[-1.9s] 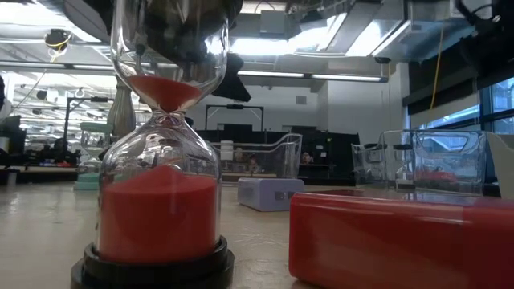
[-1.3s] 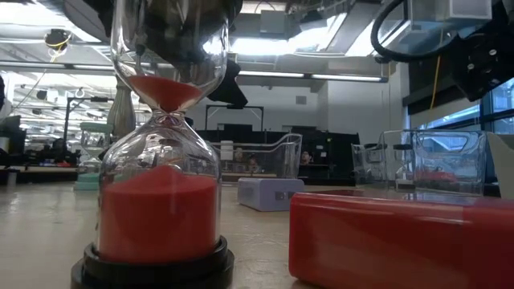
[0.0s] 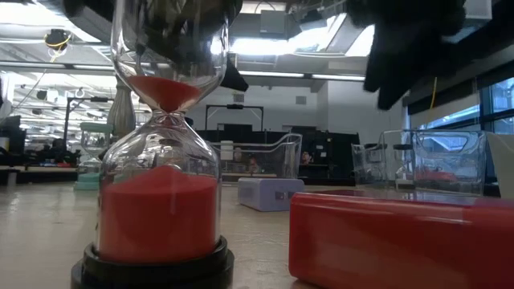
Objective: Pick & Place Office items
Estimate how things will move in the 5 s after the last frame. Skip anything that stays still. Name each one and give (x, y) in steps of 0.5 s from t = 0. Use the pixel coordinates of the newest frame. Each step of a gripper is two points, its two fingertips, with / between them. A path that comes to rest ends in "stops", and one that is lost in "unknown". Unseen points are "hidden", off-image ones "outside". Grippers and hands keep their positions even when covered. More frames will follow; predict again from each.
robot's left gripper: (230, 83)/(243, 86) (227, 75)/(240, 74) (223, 81)/(235, 82) (223, 87)/(234, 90) (222, 89)/(233, 93) (223, 90)/(234, 93) (220, 93)/(231, 98) (218, 96)/(227, 102) stops
robot's right gripper: (367, 93)/(381, 112) (435, 155)/(452, 172) (409, 164)/(439, 175) (449, 219)/(474, 218) (467, 230)/(474, 225) (441, 198)/(441, 200) (463, 166)/(502, 173) (494, 222)/outside (481, 237)/(512, 221) (483, 235)/(495, 227) (436, 134)/(446, 139)

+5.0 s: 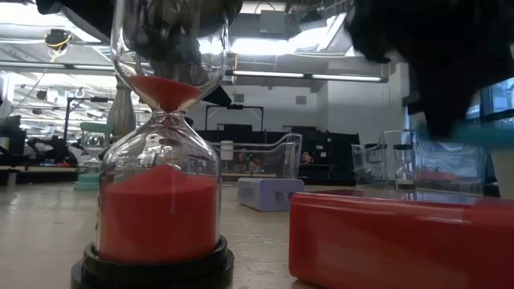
robot's left gripper: (218, 96)/(228, 102) (217, 97)/(228, 101) (217, 100)/(229, 100) (216, 99)/(228, 98) (216, 98)/(228, 99) (218, 81)/(226, 75) (210, 52)/(217, 29) (177, 99)/(175, 95) (170, 128)/(169, 129) (188, 129)/(186, 126) (191, 138)/(192, 139)
robot's right gripper: (436, 134)/(446, 139) outside outside outside outside outside (498, 69)/(509, 83) (464, 66)/(476, 79) (448, 73)/(462, 83) (439, 76)/(454, 85) (440, 76)/(454, 85)

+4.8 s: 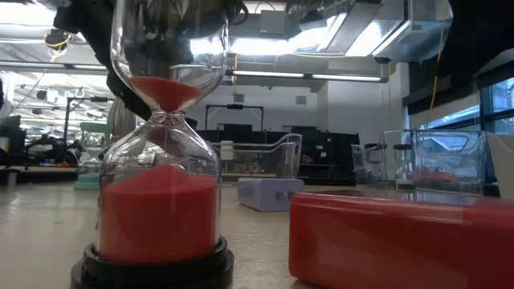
robot's left gripper: (189, 140)/(188, 140) (194, 136)/(197, 133) (242, 30)/(246, 15) outside outside outside outside outside outside outside outside
robot's right gripper: (440, 76)/(454, 85) (438, 76)/(453, 85) (372, 48)/(393, 63) outside/(332, 18) outside outside outside outside outside outside outside

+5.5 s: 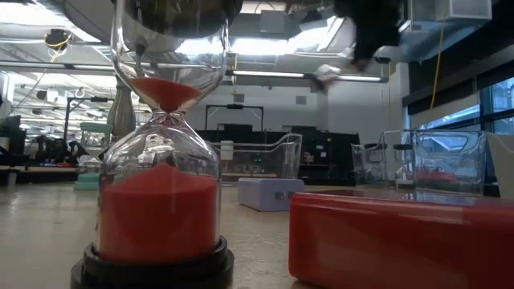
orange sand hourglass with black caps: (343, 68) (404, 100) (436, 135) (434, 159) (423, 168) (418, 174) (415, 178) stops
robot's left gripper: outside outside outside outside outside (213, 4)/outside (213, 5)/outside outside (197, 60)/(209, 45) (132, 100)/(145, 93) (105, 122)/(118, 124)
robot's right gripper: (355, 66)/(362, 72) (420, 94)/(429, 95) (452, 128)/(462, 123) (447, 150)/(453, 143) (436, 160)/(441, 153) (431, 163)/(437, 156) (430, 160)/(437, 152) (389, 108)/(400, 102) (362, 67)/(375, 70) (357, 65)/(370, 70) (354, 66)/(368, 70)

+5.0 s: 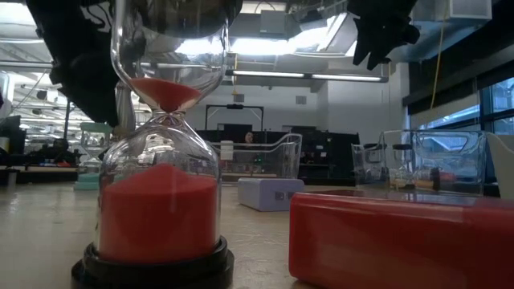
mint green hourglass: (94, 157) (95, 156) (95, 156) (128, 133) (194, 87) hidden hidden hidden hidden hidden hidden
robot's left gripper: (104, 123)/(118, 125) (106, 126)/(120, 131) (98, 137)/(111, 144) (111, 135)/(121, 138) (205, 36)/(213, 23) outside outside outside outside outside outside
robot's right gripper: (354, 66)/(368, 70) (354, 66)/(368, 70) (353, 65)/(366, 69) (349, 63)/(363, 68) (312, 30)/(320, 38) outside outside outside outside outside outside

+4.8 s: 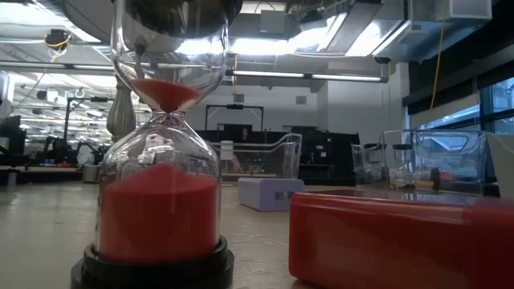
mint green hourglass: hidden hidden hidden hidden (426, 146) (440, 159) (441, 164) (437, 166) (431, 167) stops
robot's left gripper: outside outside outside (190, 15)/(208, 4) (189, 20)/(207, 10) (189, 19)/(207, 10) (188, 20)/(206, 12) (187, 20)/(205, 13) (183, 55)/(188, 24) (89, 122)/(98, 113) (61, 128)/(73, 122)
robot's right gripper: outside outside/(258, 4) (346, 81)/(353, 85) (407, 103)/(415, 98) (428, 141)/(435, 138) (445, 151)/(452, 148) (442, 157)/(450, 152) (436, 152)/(445, 145) (388, 101)/(400, 95) (370, 88)/(382, 84) (369, 87)/(382, 85)

